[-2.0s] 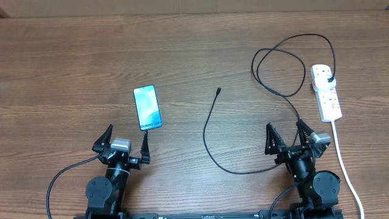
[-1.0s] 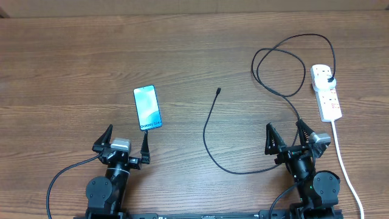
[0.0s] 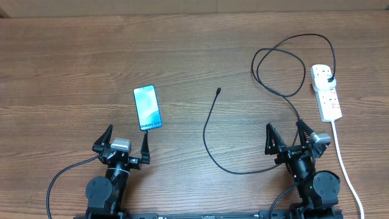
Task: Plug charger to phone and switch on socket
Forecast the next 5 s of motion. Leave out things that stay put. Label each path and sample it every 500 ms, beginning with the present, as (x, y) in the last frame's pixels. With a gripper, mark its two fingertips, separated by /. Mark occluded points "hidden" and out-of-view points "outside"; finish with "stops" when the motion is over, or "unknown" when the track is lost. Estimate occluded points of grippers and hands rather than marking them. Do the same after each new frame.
robot's left gripper: (113, 126)/(145, 131) (113, 126)/(145, 131) (113, 126)/(145, 131) (113, 126)/(145, 131) (113, 126)/(145, 131) (113, 126)/(145, 131) (113, 126)/(146, 131) (116, 123)/(149, 129) (120, 96)/(153, 101) (133, 83)/(162, 83) (127, 92)/(155, 86)

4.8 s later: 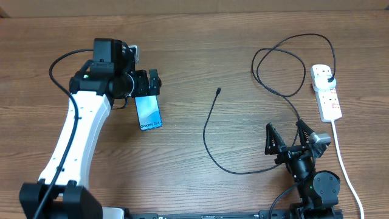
blue-screen smartphone: (148, 108) (148, 108) (148, 108) (147, 108) (147, 108) (155, 112) (167, 117) (168, 113) stops
robot's left gripper: (130, 88)/(159, 83) (129, 97)/(157, 91) (133, 105)/(160, 100) (134, 113)/(161, 108) (138, 113)/(158, 110) (147, 118)/(166, 115) (157, 121)/(176, 120) (159, 117)/(179, 116) stops

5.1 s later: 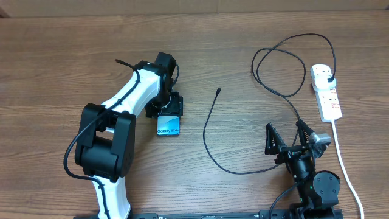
blue-screen smartphone: (168, 114) (170, 105) (168, 106) (168, 107) (167, 104) (162, 91) (161, 83) (151, 83) (145, 83) stops
robot's left gripper: (159, 117)/(178, 116) (160, 109)/(180, 107) (160, 111)/(180, 106) (162, 113)/(180, 104) (159, 112)/(177, 103) (152, 97)/(172, 88) (152, 89)/(172, 79) (141, 90)/(158, 76) (141, 93)/(157, 76) stops
robot's right gripper: (270, 125)/(298, 121) (270, 125)/(298, 121) (270, 125)/(298, 121) (270, 125)/(298, 121) (270, 125)/(298, 121) (270, 125)/(298, 121) (270, 125)/(298, 121) (262, 129)/(284, 124) (256, 119)/(278, 124) (243, 96)/(263, 104) (237, 98)/(249, 106)

